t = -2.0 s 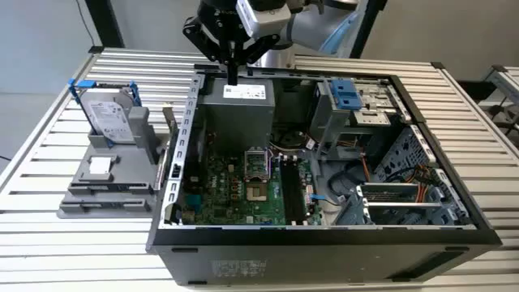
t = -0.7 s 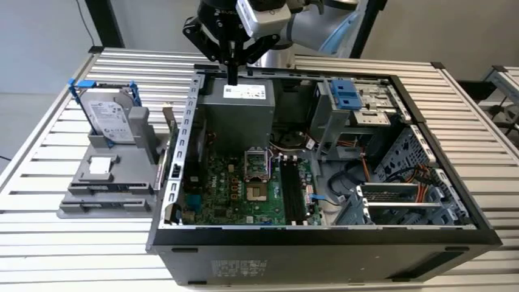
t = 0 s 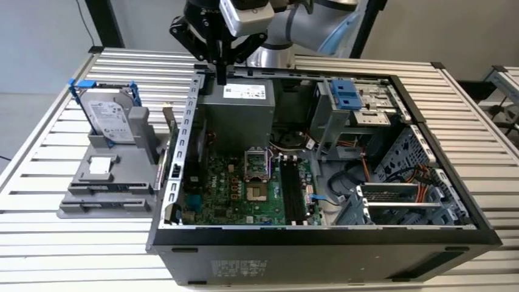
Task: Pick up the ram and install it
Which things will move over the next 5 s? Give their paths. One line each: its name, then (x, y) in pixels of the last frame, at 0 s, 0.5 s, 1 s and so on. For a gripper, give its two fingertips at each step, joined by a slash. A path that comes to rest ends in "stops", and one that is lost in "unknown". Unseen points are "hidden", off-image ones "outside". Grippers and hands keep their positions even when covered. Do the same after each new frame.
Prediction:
gripper: (224, 81)/(224, 81) (210, 81)/(210, 81) (197, 81)/(197, 81) (186, 80)/(186, 80) (172, 80)/(172, 80) (159, 79)/(159, 79) (146, 79)/(146, 79) (136, 79)/(136, 79) (127, 79)/(127, 79) (120, 79)/(120, 79) (112, 78)/(112, 78)

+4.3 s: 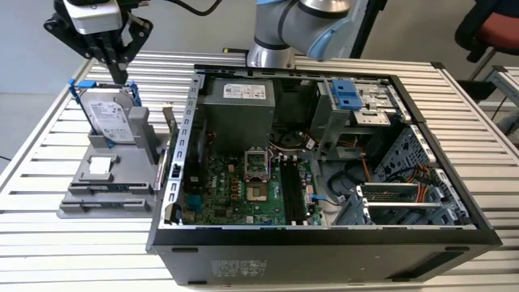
gripper: (123, 79)/(123, 79) (115, 78)/(115, 78) (107, 78)/(107, 78) (92, 78)/(92, 78) (75, 77)/(75, 77) (59, 76)/(59, 76) (45, 76)/(45, 76) (45, 77)/(45, 77) (49, 82)/(49, 82) (55, 86)/(55, 86) (61, 90)/(61, 90)

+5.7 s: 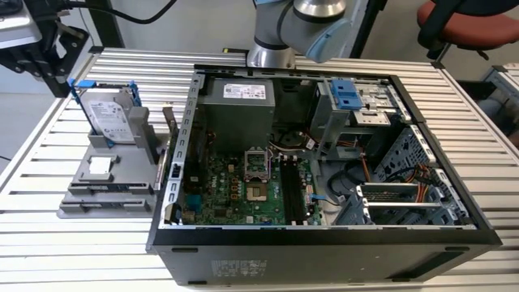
gripper: (63, 91)/(63, 91) (63, 92)/(63, 92) (64, 96)/(64, 96) (64, 102)/(64, 102) (60, 110)/(60, 110) (58, 116)/(58, 116) (56, 119)/(56, 119) stops

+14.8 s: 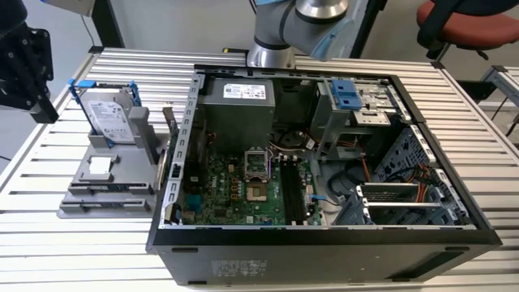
gripper: (48, 117)/(48, 117) (58, 118)/(58, 118) (56, 120)/(56, 120) (51, 120)/(51, 120) (60, 91)/(30, 138) (61, 92)/(31, 139) (64, 97)/(35, 144) (68, 101)/(40, 147) (71, 105)/(45, 151) (74, 110)/(49, 155) (77, 114)/(53, 159)

